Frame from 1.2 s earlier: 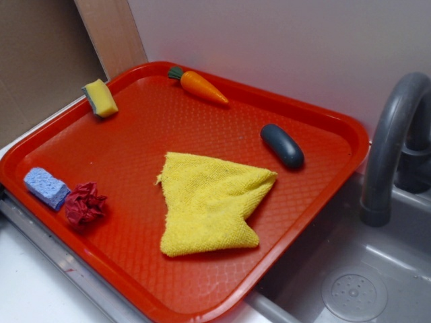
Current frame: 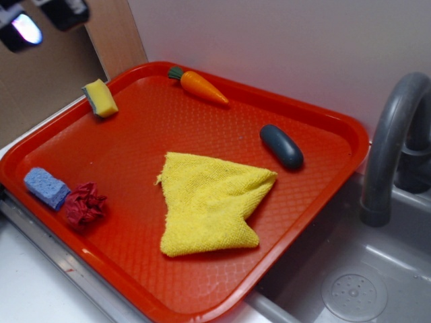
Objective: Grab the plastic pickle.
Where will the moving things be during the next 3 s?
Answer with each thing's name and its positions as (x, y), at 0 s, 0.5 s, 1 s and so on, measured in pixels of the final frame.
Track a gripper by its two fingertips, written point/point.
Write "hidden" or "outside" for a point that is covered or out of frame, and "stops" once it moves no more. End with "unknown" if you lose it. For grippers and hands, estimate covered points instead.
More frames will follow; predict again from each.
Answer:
dark green plastic pickle: (282, 146) (282, 146) (281, 147) (278, 148) (275, 149) (253, 142) (231, 135)
robot's right gripper: (41, 48)/(81, 31) (137, 86)/(183, 62) (210, 98)/(263, 82) (241, 121)/(296, 113) (250, 149)/(302, 149) (265, 151)/(301, 154) (228, 127)/(260, 136)

